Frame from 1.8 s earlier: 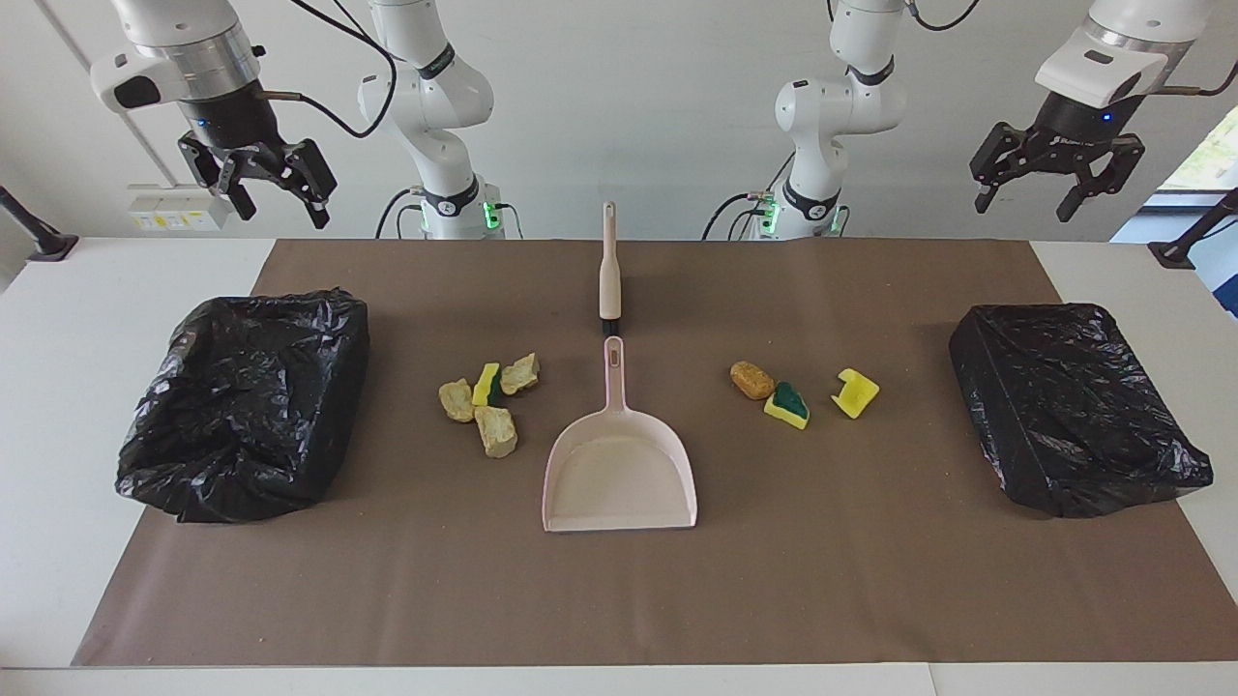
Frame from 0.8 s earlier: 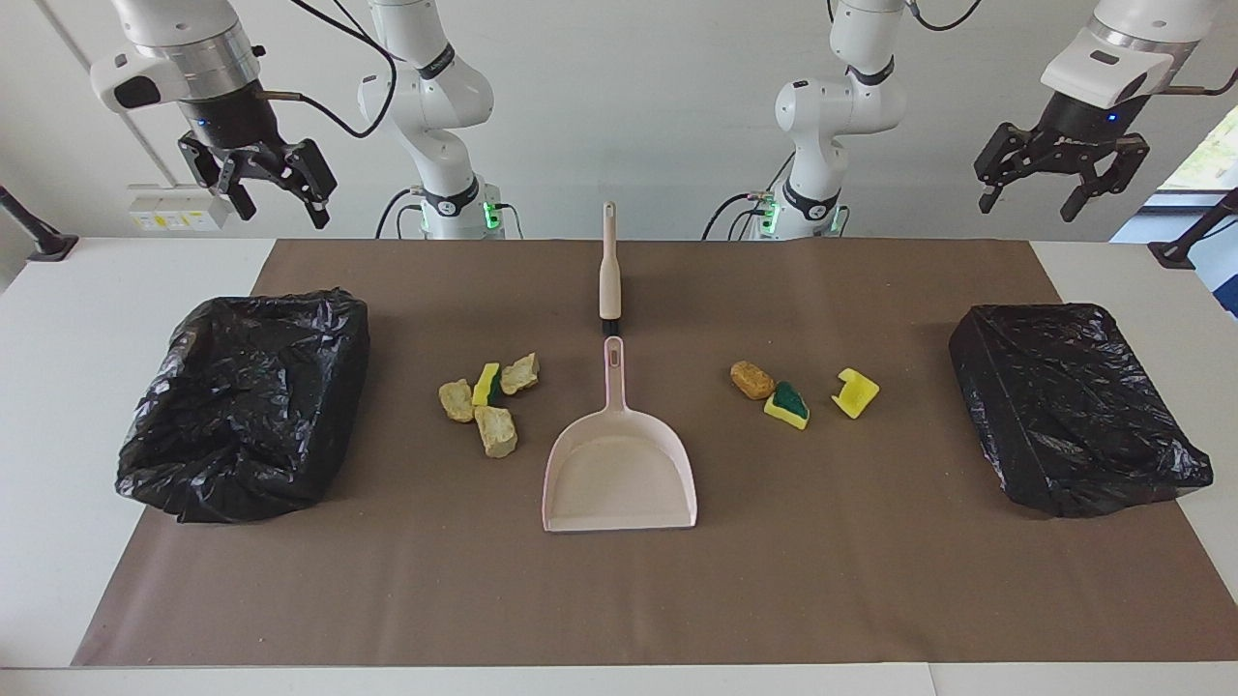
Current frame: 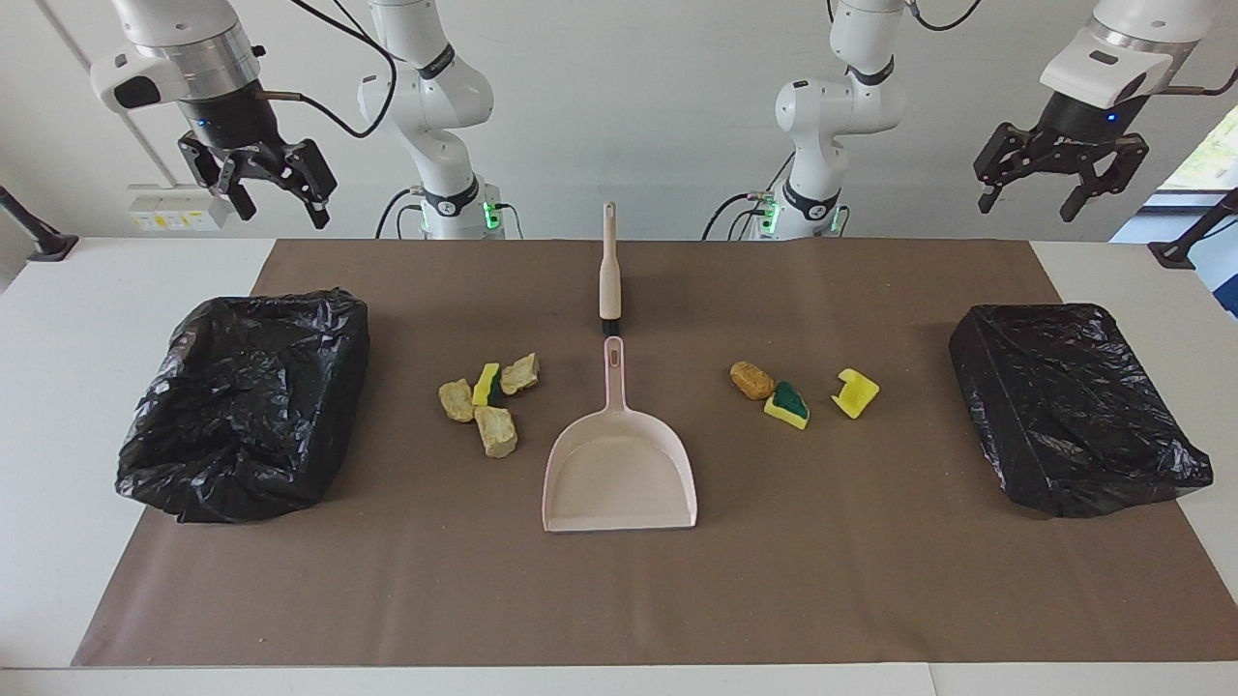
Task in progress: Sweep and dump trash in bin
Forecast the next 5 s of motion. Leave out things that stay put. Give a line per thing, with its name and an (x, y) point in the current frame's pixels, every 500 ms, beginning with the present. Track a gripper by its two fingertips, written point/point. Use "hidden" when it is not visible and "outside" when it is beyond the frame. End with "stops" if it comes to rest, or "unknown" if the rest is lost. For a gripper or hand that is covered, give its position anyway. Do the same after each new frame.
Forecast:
robot's left gripper: (987, 210)/(1063, 216) (979, 210)/(1056, 217) (895, 214)/(968, 229) (747, 236)/(808, 251) (646, 230)/(700, 240) (609, 224)/(657, 231) (594, 229)/(639, 234) (594, 235)/(632, 238) (594, 230)/(630, 234) (602, 235)/(622, 237) (610, 236)/(622, 236)

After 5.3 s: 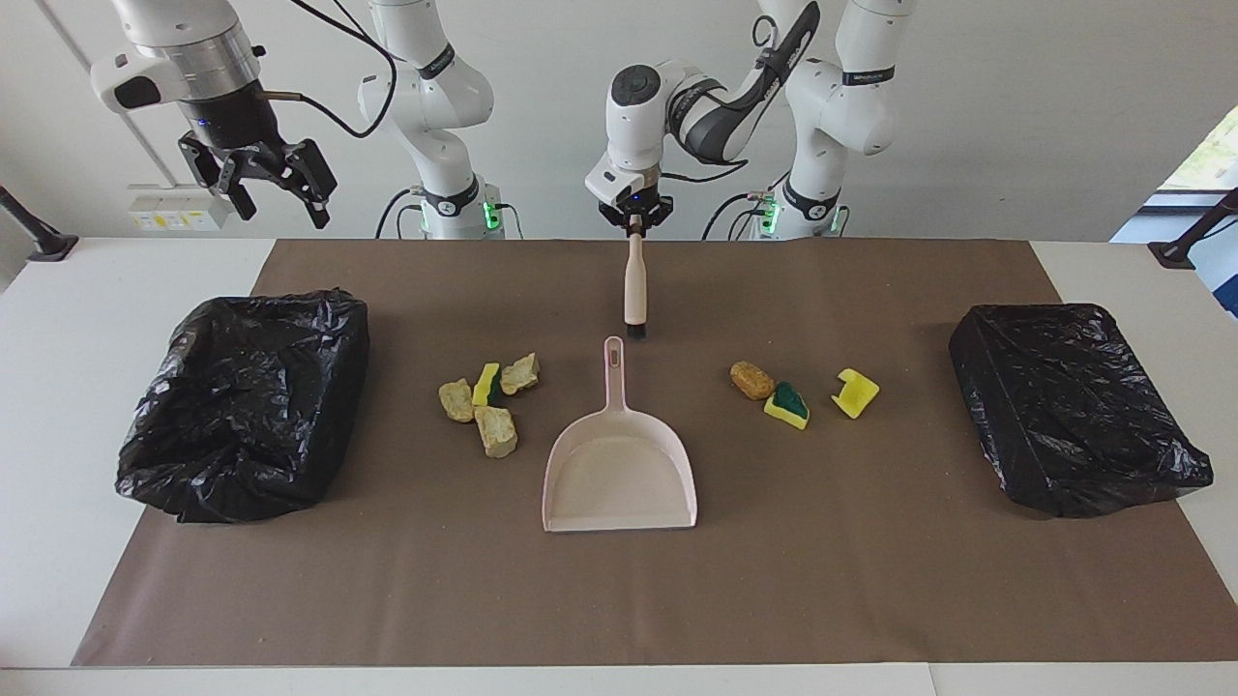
beige hand brush: (634, 282) (724, 315) (812, 354) (886, 374) (913, 376) (911, 371) (907, 368) (883, 370) (831, 372) (801, 366) (784, 361)
pink dustpan: (619, 460) (619, 460) (619, 460) (619, 460) (619, 460) (619, 460) (621, 460) (628, 451) (621, 418) (631, 384) (632, 375)
green-topped yellow sponge wedge: (785, 406) (785, 406) (785, 406) (785, 406) (785, 406) (785, 406) (785, 406) (784, 408) (776, 415) (753, 420) (739, 423)
notched yellow sponge piece: (855, 392) (855, 392) (855, 392) (855, 392) (855, 392) (855, 392) (855, 392) (846, 394) (806, 402) (776, 400) (756, 397)
robot's left gripper: (634, 236)/(646, 236) (704, 264)/(718, 263) (796, 298)/(811, 297) (873, 315)/(888, 314) (898, 312)/(913, 312) (887, 312)/(901, 312) (892, 315)/(906, 314) (870, 320)/(884, 319) (809, 316)/(823, 315) (783, 311)/(797, 310) (781, 310)/(794, 309)
robot's right gripper: (254, 216)/(322, 224) (260, 211)/(327, 219) (318, 240)/(390, 239) (486, 341)/(549, 337) (572, 389)/(627, 384) (587, 387)/(639, 381) (589, 385)/(634, 379) (604, 376)/(621, 373) (561, 344)/(578, 334) (549, 351)/(558, 336) (553, 344)/(560, 331)

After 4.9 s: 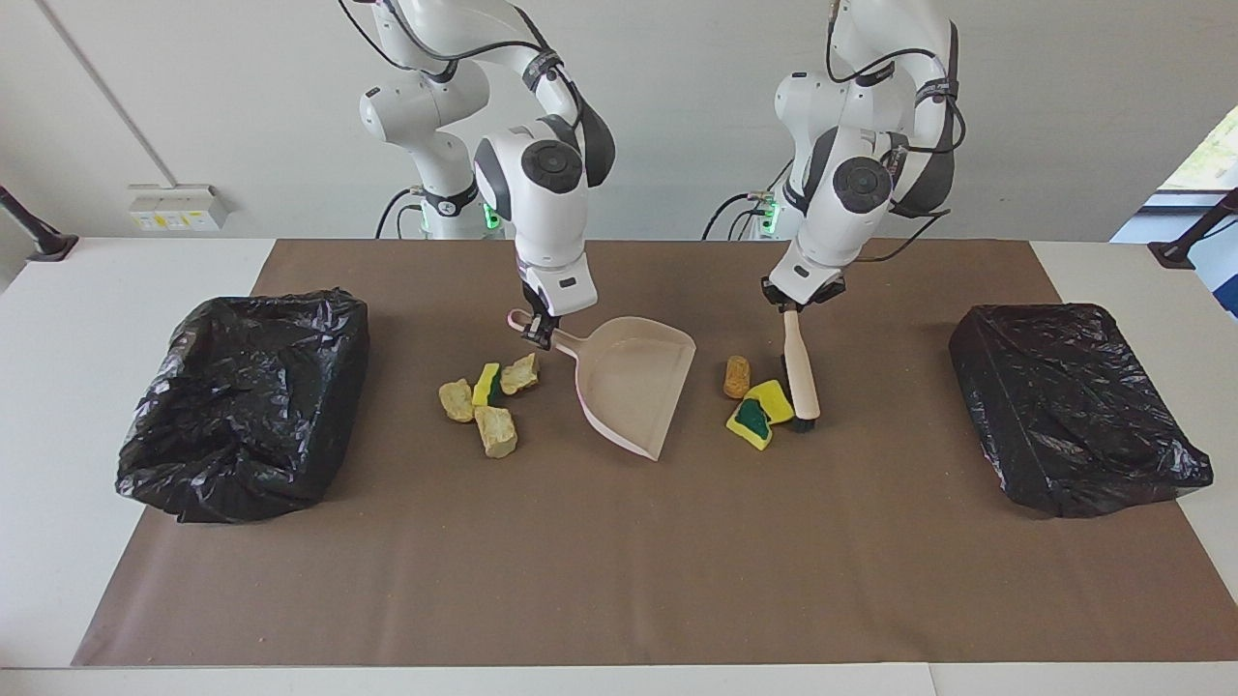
beige hand brush: (797, 363) (754, 354) (719, 337) (734, 329) (763, 332) (736, 318) (686, 293) (664, 279) stops
pink dustpan: (625, 377) (648, 370) (656, 367) (654, 369) (644, 374) (544, 383) (370, 372) (240, 354) (209, 348) (199, 346) (188, 339)
brown potato-like lump: (737, 377) (710, 362) (677, 345) (669, 343) (661, 349) (571, 356) (409, 345) (288, 332) (261, 326) (280, 321) (291, 321)
green-topped yellow sponge wedge: (749, 423) (717, 423) (688, 416) (680, 414) (666, 422) (552, 438) (374, 432) (247, 413) (233, 403) (268, 400) (290, 398)
notched yellow sponge piece: (770, 400) (722, 390) (680, 375) (669, 375) (658, 382) (560, 390) (389, 380) (261, 364) (235, 356) (242, 355) (254, 355)
robot's left gripper: (782, 310)/(795, 310) (755, 305)/(768, 306) (703, 283)/(716, 285) (731, 267)/(745, 269) (755, 274)/(769, 276) (734, 267)/(748, 267) (674, 243)/(687, 243) (646, 234)/(658, 234) (646, 235)/(658, 234) (643, 236)/(666, 236) (654, 253)/(697, 258)
robot's right gripper: (544, 348)/(551, 333) (574, 339)/(580, 326) (581, 340)/(587, 327) (581, 340)/(587, 327) (575, 341)/(581, 329) (472, 330)/(485, 317) (283, 318)/(301, 304) (110, 292)/(131, 278) (96, 303)/(111, 288) (81, 314)/(89, 297) (69, 311)/(75, 293)

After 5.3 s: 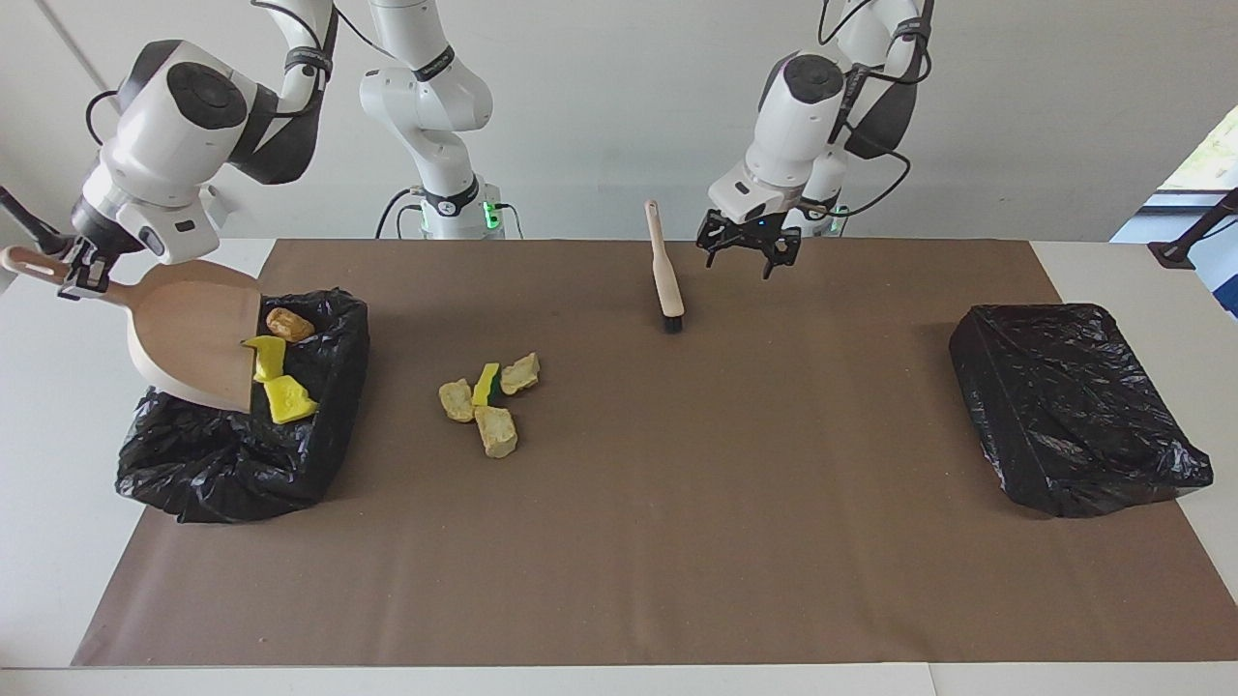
pink dustpan: (182, 331) (216, 320) (294, 328) (410, 353) (530, 382) (625, 429) (676, 450) stops
notched yellow sponge piece: (267, 358) (292, 360) (302, 360) stops
robot's left gripper: (714, 266)/(765, 277) (826, 260)/(891, 273) (927, 244)/(1001, 255) (935, 253)/(1010, 264) (937, 250)/(1012, 261) (937, 249)/(1012, 260) (936, 248)/(1011, 259) (934, 243)/(1009, 255) (932, 243)/(1007, 255) (879, 278)/(953, 295) (783, 324)/(850, 341)
robot's right gripper: (68, 295)/(73, 276) (109, 280)/(113, 260) (186, 272)/(193, 254) (312, 291)/(326, 279) (449, 297)/(467, 289) (584, 350)/(603, 346) (652, 366)/(670, 363) (654, 376)/(672, 374) (624, 355)/(673, 350) (605, 271)/(657, 264) (620, 239)/(665, 230)

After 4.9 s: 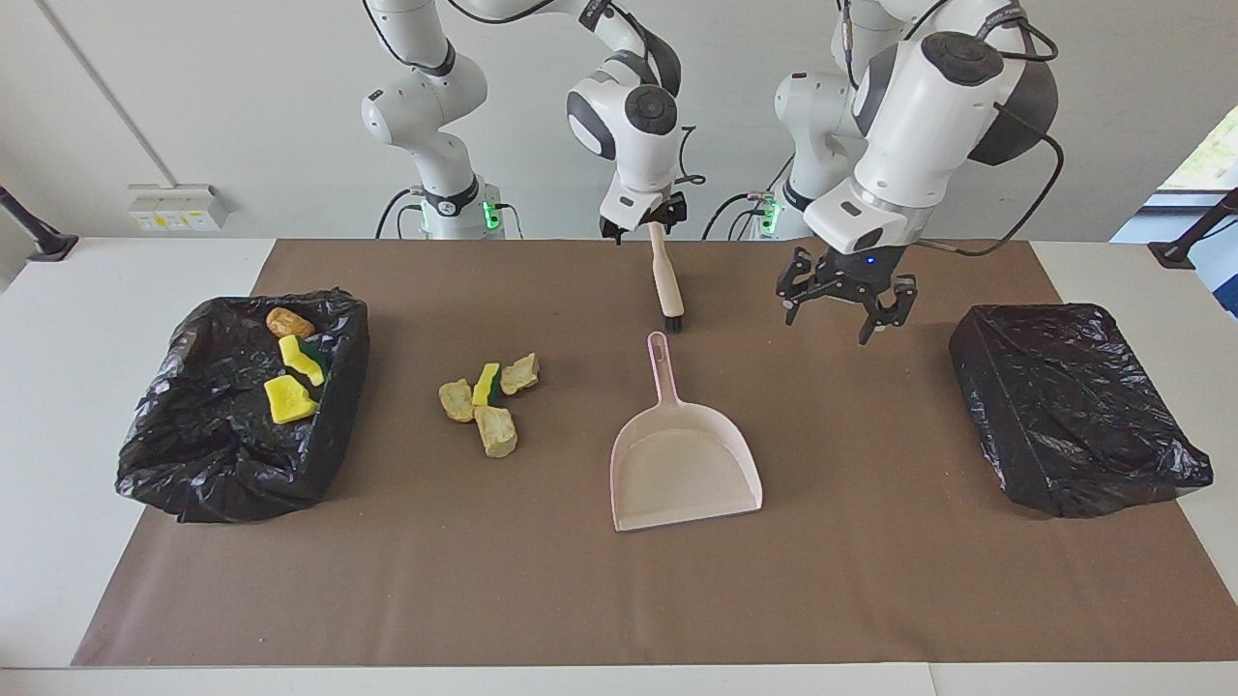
beige hand brush: (665, 273) (665, 273) (665, 273) (660, 276) (625, 286) (540, 306) (468, 343) (427, 374) (444, 373) (485, 361) (537, 350)
pink dustpan: (683, 454) (683, 454) (683, 454) (683, 454) (675, 455) (659, 459) (678, 456) (679, 432) (667, 403) (657, 378) (648, 361)
small tan foam chunk: (457, 400) (457, 400) (457, 400) (457, 400) (457, 400) (457, 400) (457, 400) (457, 400) (472, 395) (512, 385) (568, 378)
small tan foam chunk: (518, 373) (518, 373) (518, 373) (518, 373) (518, 373) (518, 373) (518, 373) (518, 373) (528, 370) (553, 365) (587, 356)
large tan foam chunk: (495, 431) (495, 431) (495, 431) (495, 431) (495, 431) (495, 431) (495, 431) (495, 431) (500, 430) (511, 429) (521, 428)
yellow and green sponge piece: (487, 385) (487, 385) (487, 385) (487, 385) (487, 385) (487, 385) (487, 385) (487, 385) (499, 382) (532, 384) (586, 394)
robot's left gripper: (796, 321)/(863, 339) (669, 355)/(726, 367) (638, 373)/(691, 382) (638, 374)/(691, 383) (637, 372)/(686, 378) (650, 378)/(669, 379) (681, 381)/(699, 383) (725, 360)/(741, 369) (728, 344)/(740, 357) (721, 325)/(730, 338) (713, 315)/(722, 328)
robot's right gripper: (619, 242)/(665, 233) (629, 231)/(672, 222) (635, 233)/(673, 223) (647, 233)/(659, 230) (606, 241)/(618, 238) (509, 249)/(523, 245) (452, 280)/(467, 277) (407, 319)/(422, 317) (427, 317)/(442, 316) (469, 308)/(484, 306) (523, 295)/(536, 293)

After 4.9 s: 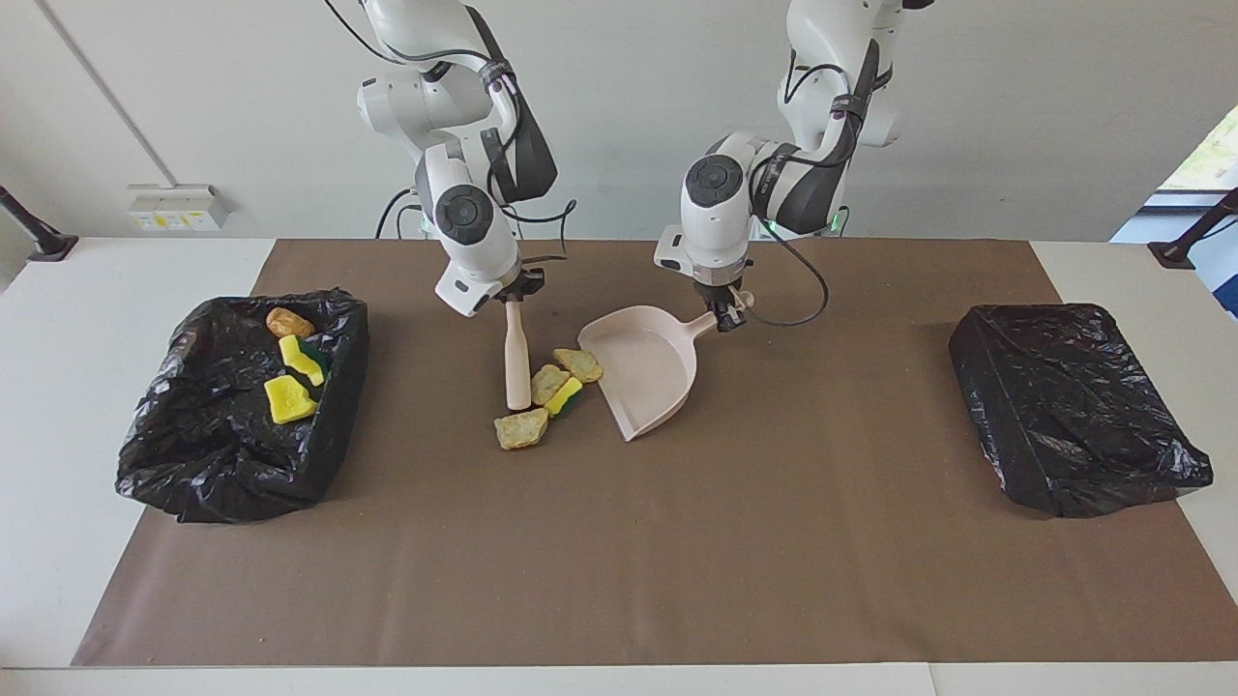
beige hand brush: (516, 354) (581, 340) (555, 345) (491, 400) (529, 393) (577, 370) (601, 358) (570, 349) (582, 317) (582, 316) (596, 312)
pink dustpan: (648, 362) (648, 360) (648, 360) (648, 360) (648, 360) (650, 360) (652, 361) (655, 364) (682, 374) (774, 377) (921, 366)
small tan foam chunk: (547, 383) (613, 367) (617, 365) (617, 365) (618, 365) (637, 362) (663, 358) (667, 358) (694, 368) (785, 371) (928, 359)
small tan foam chunk: (576, 363) (612, 340) (615, 336) (615, 336) (616, 336) (622, 337) (629, 338) (632, 339) (658, 347) (742, 350) (881, 339)
large tan foam chunk: (520, 429) (522, 425) (522, 425) (522, 425) (564, 397) (605, 376) (632, 366) (634, 368) (658, 380) (748, 383) (889, 372)
yellow and green sponge piece: (565, 396) (634, 391) (650, 396) (650, 396) (650, 396) (655, 395) (662, 393) (665, 395) (694, 407) (788, 411) (936, 400)
robot's left gripper: (714, 317)/(722, 330) (714, 314)/(722, 327) (714, 315)/(722, 328) (714, 315)/(722, 328) (715, 315)/(723, 328) (715, 315)/(724, 328) (718, 317)/(727, 330) (720, 318)/(729, 331) (748, 328)/(757, 341) (841, 330)/(852, 344) (995, 327)/(1010, 343)
robot's right gripper: (505, 299)/(519, 298) (570, 282)/(584, 279) (540, 281)/(555, 278) (437, 362)/(452, 358) (496, 342)/(510, 336) (569, 307)/(581, 301) (571, 303)/(584, 298) (557, 291)/(571, 289) (575, 259)/(589, 259) (576, 259)/(590, 259) (598, 257)/(611, 258)

